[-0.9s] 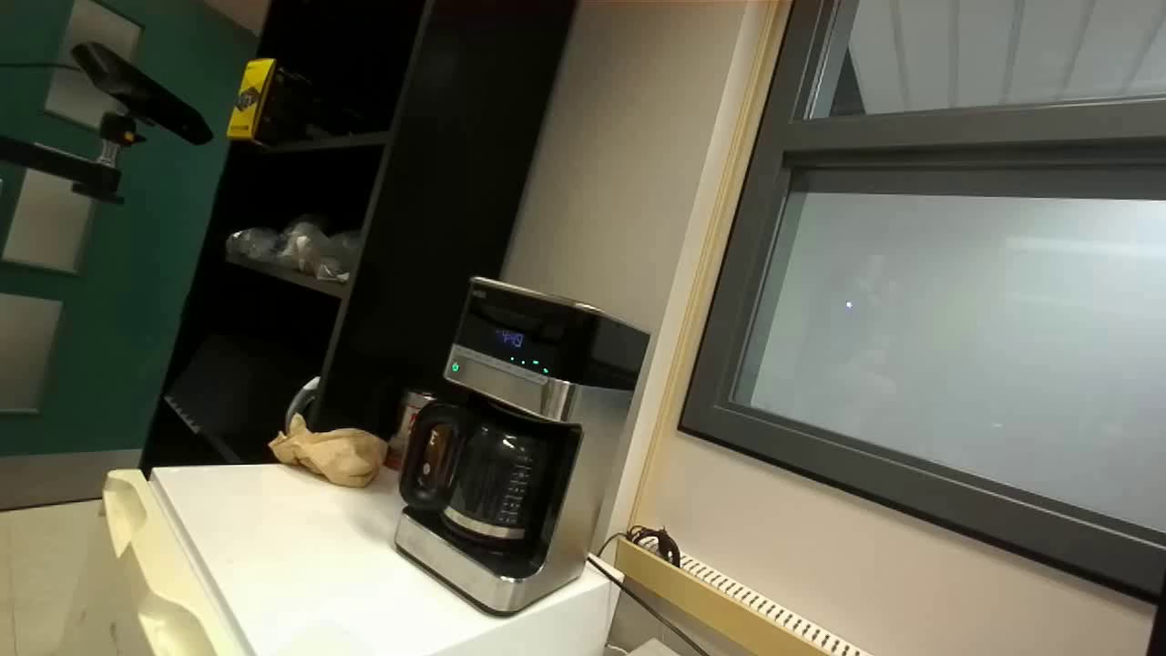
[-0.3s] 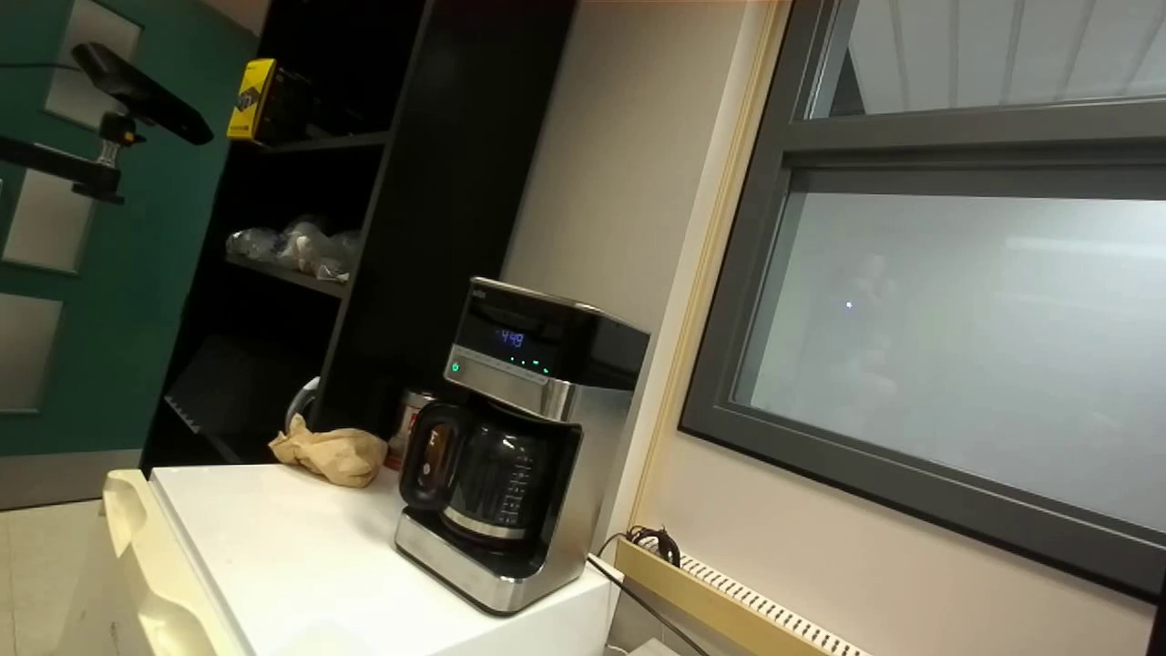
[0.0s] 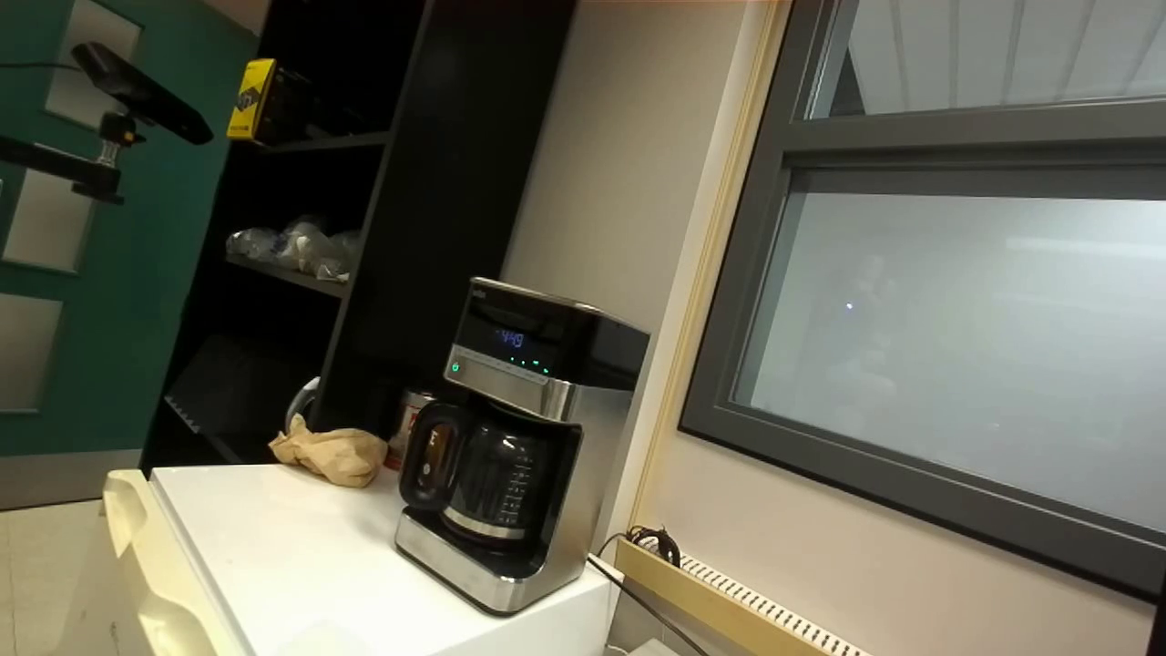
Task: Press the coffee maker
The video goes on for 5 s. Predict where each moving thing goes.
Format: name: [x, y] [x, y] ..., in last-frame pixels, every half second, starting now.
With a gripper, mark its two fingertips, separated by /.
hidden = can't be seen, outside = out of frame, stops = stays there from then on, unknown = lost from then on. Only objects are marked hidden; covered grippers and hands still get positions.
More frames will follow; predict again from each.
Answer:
gripper: outside outside/[242, 37] [435, 207]/[401, 219] [488, 311]/[487, 311] [513, 349]/[512, 349] [517, 363]/[516, 363] [535, 378]/[534, 378] [541, 388]/[540, 387] [540, 396]/[539, 396] [538, 395]/[537, 394] [505, 393]/[504, 393]

